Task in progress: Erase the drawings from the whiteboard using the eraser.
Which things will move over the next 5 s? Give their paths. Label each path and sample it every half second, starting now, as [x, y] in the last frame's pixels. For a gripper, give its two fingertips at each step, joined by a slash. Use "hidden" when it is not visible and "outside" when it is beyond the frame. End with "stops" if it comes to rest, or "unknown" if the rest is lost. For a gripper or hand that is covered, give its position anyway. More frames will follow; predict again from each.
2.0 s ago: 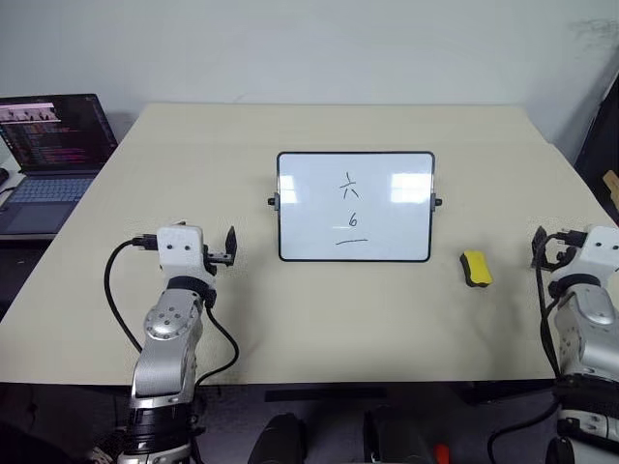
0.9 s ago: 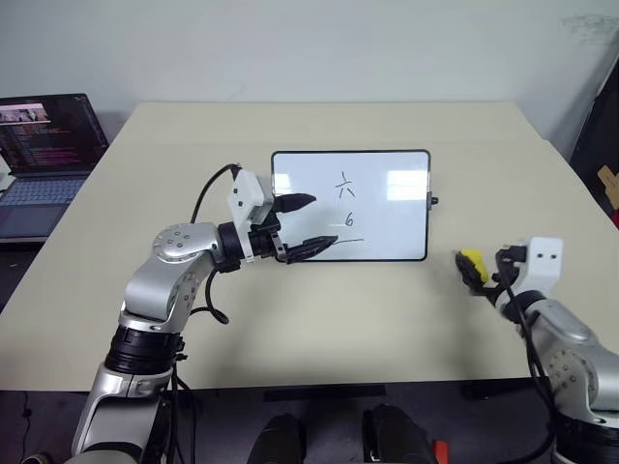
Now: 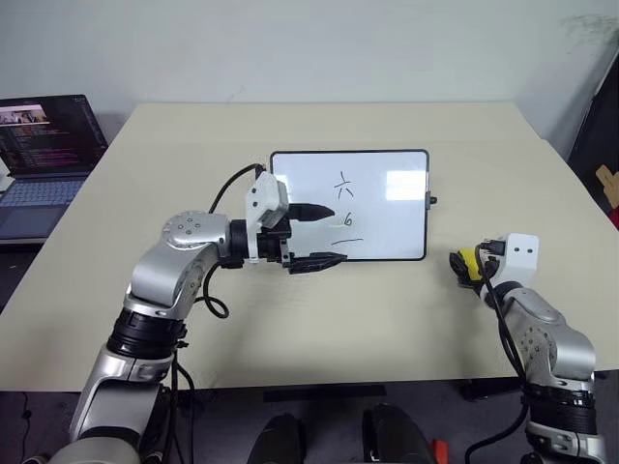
yellow and black eraser: [472, 267] [472, 267] [461, 242] [380, 184] [345, 171] [343, 186] [345, 183] [351, 178] [357, 189] [351, 200] [333, 184]
left gripper: [336, 213]/[348, 256] [333, 215]/[346, 258] [301, 200]/[324, 235] [276, 170]/[307, 196] [272, 174]/[304, 197] [270, 178]/[302, 200] [265, 184]/[298, 205] [267, 188]/[299, 210] [268, 190]/[300, 212] [265, 191]/[297, 212] [252, 196]/[284, 216]
right gripper: [451, 252]/[487, 244] [461, 252]/[482, 248] [446, 232]/[468, 226] [362, 181]/[383, 168] [330, 168]/[349, 155] [328, 183]/[347, 171] [330, 180]/[349, 167] [336, 176]/[355, 162] [342, 187]/[361, 174] [337, 200]/[354, 186] [320, 184]/[337, 169]

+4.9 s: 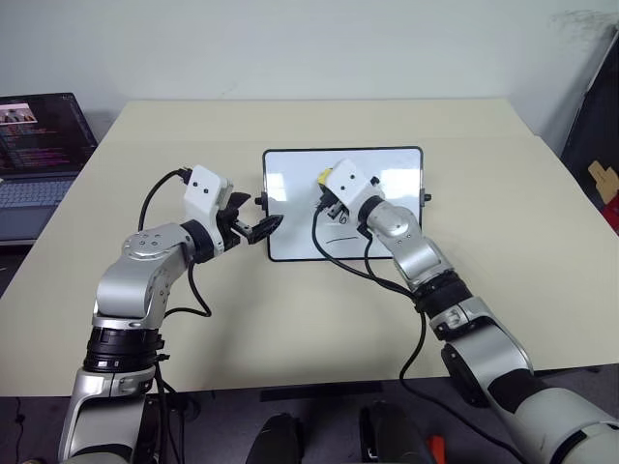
yellow and black eraser: [333, 183] [336, 188] [375, 195] [370, 202] [365, 200] [352, 227] [361, 214] [353, 226] [343, 213] [342, 220] [348, 234]
left gripper: [251, 195]/[283, 216] [256, 197]/[288, 218] [260, 198]/[292, 218] [270, 214]/[297, 240] [276, 225]/[300, 253] [257, 223]/[284, 247] [256, 222]/[283, 246] [259, 223]/[285, 246] [261, 225]/[287, 249] [261, 231]/[288, 255] [260, 239]/[286, 264]
right gripper: [319, 183]/[337, 168] [322, 188]/[339, 174] [361, 193]/[378, 180] [354, 201]/[370, 186] [350, 199]/[365, 185] [336, 228]/[348, 213] [345, 215]/[357, 199] [337, 228]/[348, 211] [328, 214]/[340, 198] [327, 221]/[338, 205] [333, 236]/[342, 218]

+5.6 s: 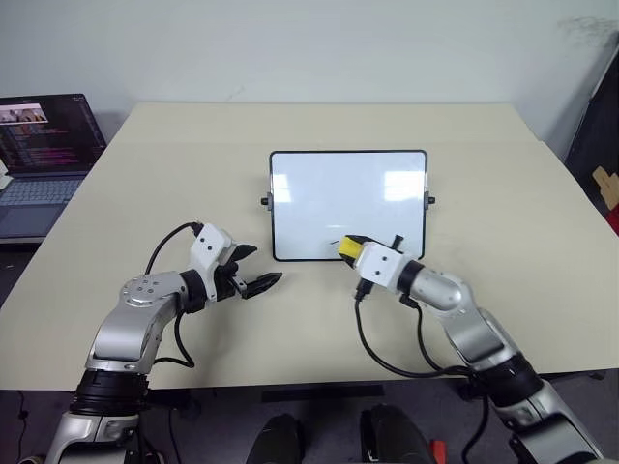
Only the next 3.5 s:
yellow and black eraser: [356, 251] [355, 244] [366, 242] [385, 240] [376, 242] [437, 245] [454, 256] [471, 267]
left gripper: [258, 248]/[283, 274] [265, 248]/[289, 275] [274, 248]/[297, 277] [280, 249]/[302, 279] [287, 251]/[306, 283] [318, 251]/[334, 289] [339, 245]/[353, 285] [359, 238]/[372, 280]
right gripper: [339, 253]/[347, 235] [339, 246]/[346, 229] [351, 246]/[358, 228] [371, 244]/[378, 227] [359, 242]/[371, 226] [420, 237]/[440, 225] [442, 229]/[473, 222] [463, 221]/[507, 218]

